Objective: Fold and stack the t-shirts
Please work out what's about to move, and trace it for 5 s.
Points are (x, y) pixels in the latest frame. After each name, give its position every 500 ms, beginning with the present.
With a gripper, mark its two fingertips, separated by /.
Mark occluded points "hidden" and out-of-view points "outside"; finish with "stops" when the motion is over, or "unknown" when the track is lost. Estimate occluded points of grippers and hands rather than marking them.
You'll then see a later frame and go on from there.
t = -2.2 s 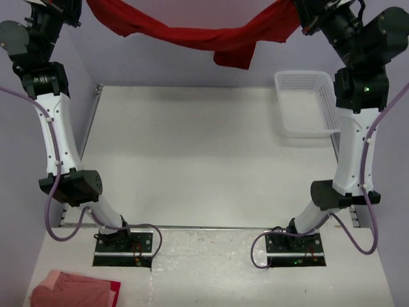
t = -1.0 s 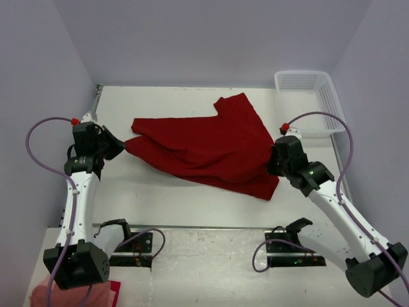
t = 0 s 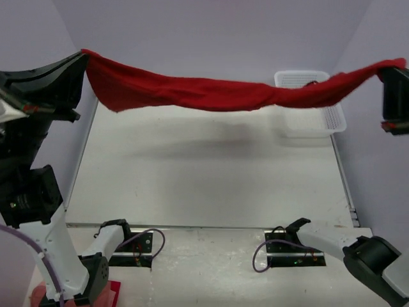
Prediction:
dark red t-shirt: (220, 91) (214, 124) (192, 65) (209, 64) (202, 135) (203, 166) (203, 166) (203, 140) (201, 94) (215, 52) (194, 144)
robot's left gripper: (85, 50)/(85, 50) outside (89, 9)/(89, 9) (114, 58)/(114, 58) (130, 147)/(130, 147) (126, 164)/(126, 164) (124, 166)/(124, 166) (127, 99)/(127, 99) (132, 44)/(132, 44) (98, 16)/(98, 16) (88, 4)/(88, 4)
robot's right gripper: (383, 57)/(383, 57) outside outside (268, 54)/(268, 54) (250, 160)/(250, 160) (256, 179)/(256, 179) (257, 178)/(257, 178) (252, 91)/(252, 91) (253, 42)/(253, 42) (327, 0)/(327, 0) (327, 16)/(327, 16)

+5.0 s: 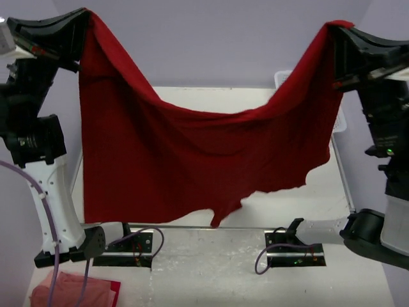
dark red t-shirt: (195, 147) (184, 109) (206, 49) (198, 100) (199, 134) (194, 145) (193, 149) (193, 148) (193, 145) (194, 142) (194, 138)
robot's left gripper: (86, 8)/(86, 8) (117, 11)/(117, 11) outside (136, 127)/(136, 127) (120, 135)/(120, 135) (118, 165)/(118, 165) (105, 176)/(105, 176) (108, 177)/(108, 177) (112, 162)/(112, 162) (116, 154)/(116, 154) (118, 144)/(118, 144)
robot's right gripper: (334, 18)/(334, 18) outside outside (242, 116)/(242, 116) (255, 160)/(255, 160) (257, 182)/(257, 182) (244, 199)/(244, 199) (244, 186)/(244, 186) (250, 169)/(250, 169) (253, 156)/(253, 156) (254, 149)/(254, 149)

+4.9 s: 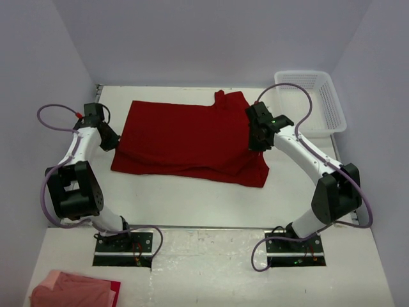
robot's left gripper: (117, 146)/(117, 146) (120, 139)/(120, 139) (122, 141)/(122, 141) (107, 120)/(121, 108) (121, 133)/(128, 129) (122, 133)/(129, 129) (122, 133)/(129, 129) (122, 134)/(130, 129) (124, 140)/(134, 133) (129, 142)/(133, 140) (128, 144)/(133, 141)
robot's right gripper: (255, 150)/(255, 150) (255, 147)/(255, 147) (252, 144)/(252, 144) (239, 118)/(257, 119) (233, 163)/(245, 164) (226, 166)/(235, 167) (230, 168)/(232, 168) (230, 160)/(230, 160) (215, 135)/(232, 133) (228, 153)/(245, 150) (229, 160)/(246, 157)

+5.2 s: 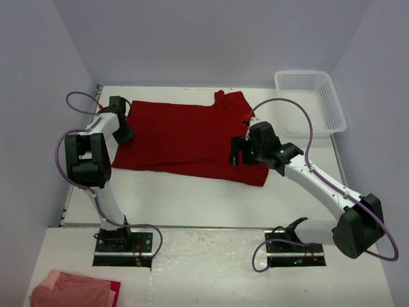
dark red t-shirt: (194, 138) (194, 138) (194, 138) (188, 138) (188, 138) (188, 138) (187, 139) (184, 142) (181, 154) (185, 166) (187, 170)
robot's left gripper: (125, 144)/(130, 142) (126, 143)/(126, 143) (123, 141)/(123, 141) (114, 136)/(114, 136) (108, 143)/(121, 134) (127, 134)/(127, 134) (137, 143)/(137, 143) (134, 151)/(134, 151) (125, 176)/(125, 176) (122, 187)/(122, 187) (122, 201)/(122, 201)
robot's right gripper: (230, 160)/(247, 158) (229, 161)/(246, 159) (229, 162)/(246, 160) (228, 164)/(245, 162) (230, 163)/(230, 163) (216, 159)/(216, 159) (213, 166)/(213, 166) (215, 171)/(215, 171) (216, 184)/(216, 184) (214, 203)/(214, 203) (216, 205)/(216, 205)

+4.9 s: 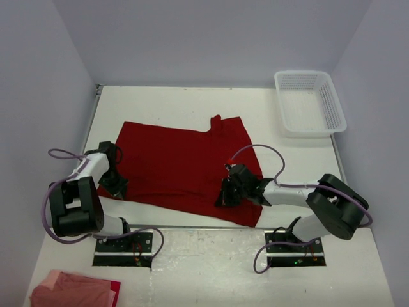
robot's left gripper: (123, 199)/(123, 199) (112, 194)/(112, 194) (107, 126)/(107, 126) (128, 120)/(128, 120) (149, 117)/(149, 117) (147, 110)/(148, 110) (150, 116)/(150, 116) (152, 117)/(152, 117) (154, 119)/(154, 119) stops
robot's right gripper: (215, 205)/(215, 205) (218, 208)/(218, 208) (217, 138)/(236, 140) (235, 111)/(244, 112) (240, 121)/(248, 123) (234, 122)/(241, 126) (237, 122)/(249, 127) (241, 121)/(253, 128) (240, 121)/(252, 128) (234, 132)/(241, 136) (237, 133)/(237, 133)

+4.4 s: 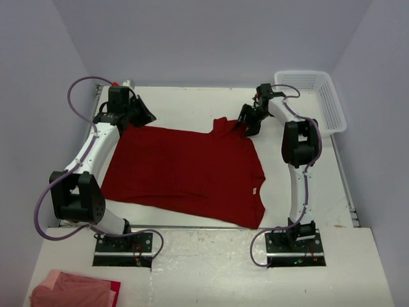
robot's left gripper: (155, 118)/(155, 118) (155, 119)/(155, 119) (153, 121)/(153, 121) (152, 121)/(152, 121) (153, 123)/(153, 123) (152, 123)/(153, 123) (152, 124)/(153, 124) (153, 125)/(153, 124) (153, 125)/(153, 125) (154, 128)/(154, 128) (154, 128)/(155, 128)
robot's right gripper: (234, 131)/(243, 136) (238, 133)/(238, 133) (229, 150)/(229, 150) (231, 174)/(242, 172) (237, 166)/(245, 168) (234, 158)/(240, 161) (236, 157)/(241, 160) (240, 161)/(244, 165) (240, 155)/(240, 155) (227, 159)/(227, 159) (231, 179)/(232, 179)

